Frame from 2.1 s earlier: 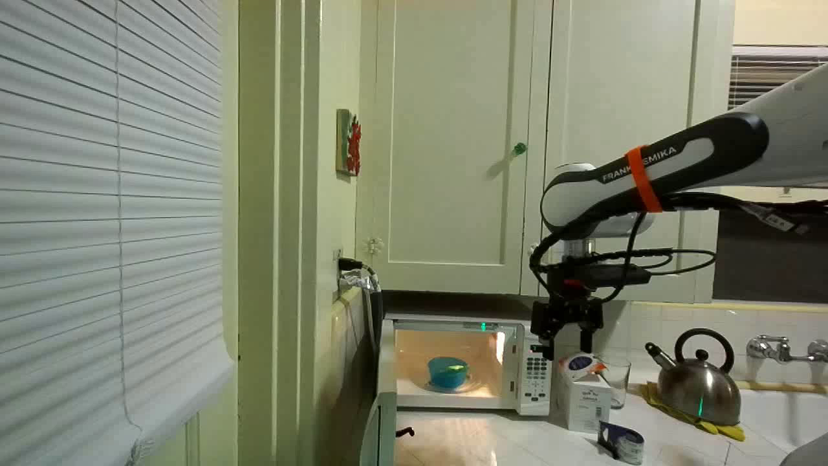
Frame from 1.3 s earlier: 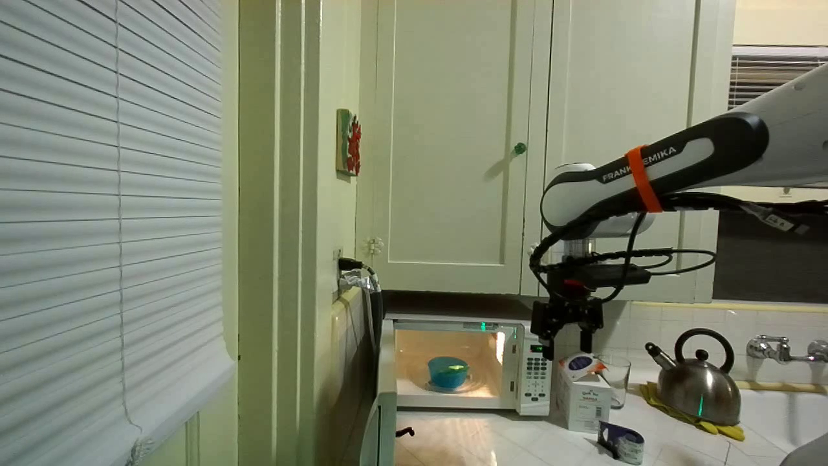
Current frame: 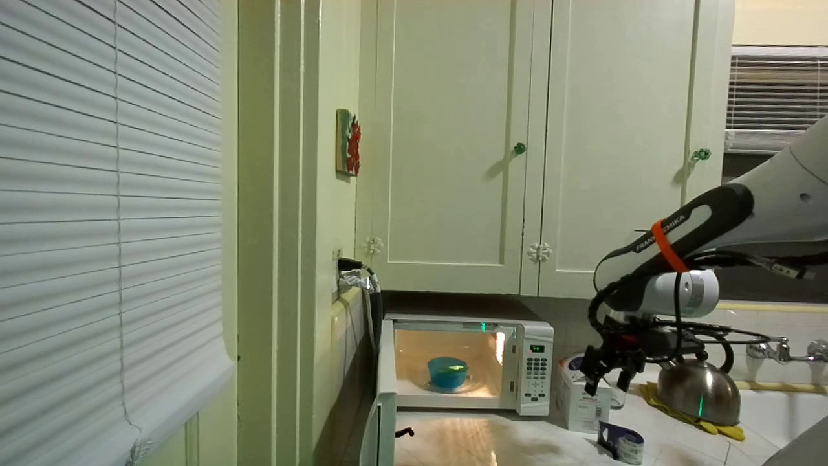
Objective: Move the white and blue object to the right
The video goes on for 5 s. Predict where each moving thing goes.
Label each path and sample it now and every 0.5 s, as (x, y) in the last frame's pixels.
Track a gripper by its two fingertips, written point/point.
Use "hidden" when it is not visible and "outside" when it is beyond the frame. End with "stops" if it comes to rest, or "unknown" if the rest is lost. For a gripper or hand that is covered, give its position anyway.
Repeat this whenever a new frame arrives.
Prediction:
white cup with blue peeled lid: (622, 443) (622, 443) (622, 443) (622, 443) (622, 443) (622, 443) (622, 443) (623, 443) (625, 442) (627, 442) (655, 446)
gripper: (620, 389)/(591, 394) (621, 395)/(592, 400) (626, 396)/(603, 406) (627, 407)/(607, 420) (625, 410)/(607, 423) (625, 410)/(606, 423) (631, 412)/(612, 428) (631, 420)/(613, 437) (631, 428)/(613, 445) (629, 442)/(617, 454) (650, 446)/(639, 458)

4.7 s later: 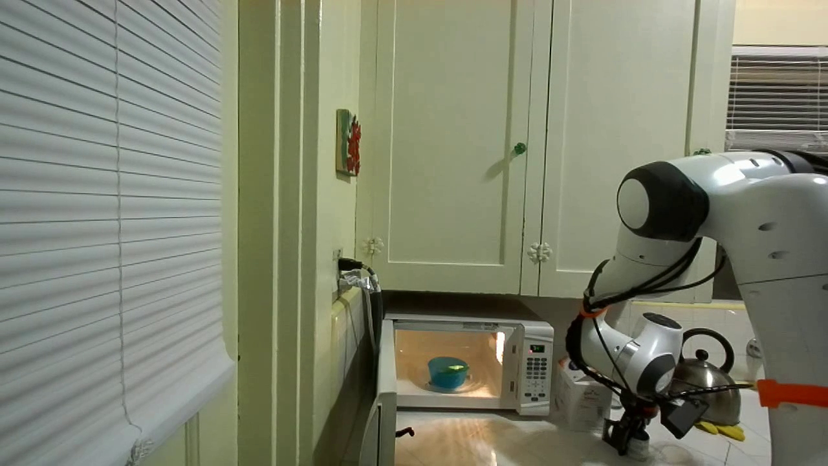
white cup with blue peeled lid: (629, 441) (677, 449) (719, 448) (726, 446) (731, 445) stops
gripper: (632, 441)/(621, 453) (682, 456)/outside (726, 453)/(708, 461) (734, 448)/(712, 452) (750, 443)/(717, 448) (753, 419)/(720, 429) (725, 392)/(694, 398) (657, 374)/(626, 372) (635, 365)/(604, 362) (630, 358)/(601, 353) (608, 355)/(594, 353)

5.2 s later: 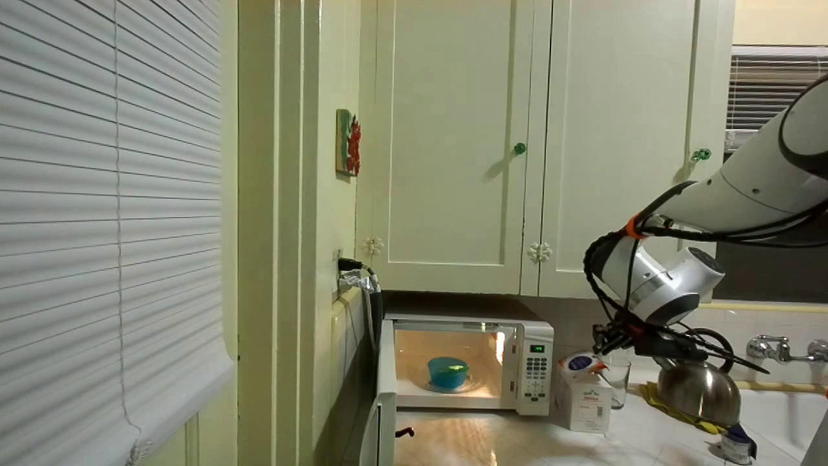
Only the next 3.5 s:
gripper: (602, 353)/(594, 352) (596, 351)/(596, 350) (598, 363)/(598, 363) (594, 377)/(593, 377) (592, 375)/(592, 375) (597, 369)/(597, 369) (617, 365)/(615, 365) (647, 427)/(626, 429)

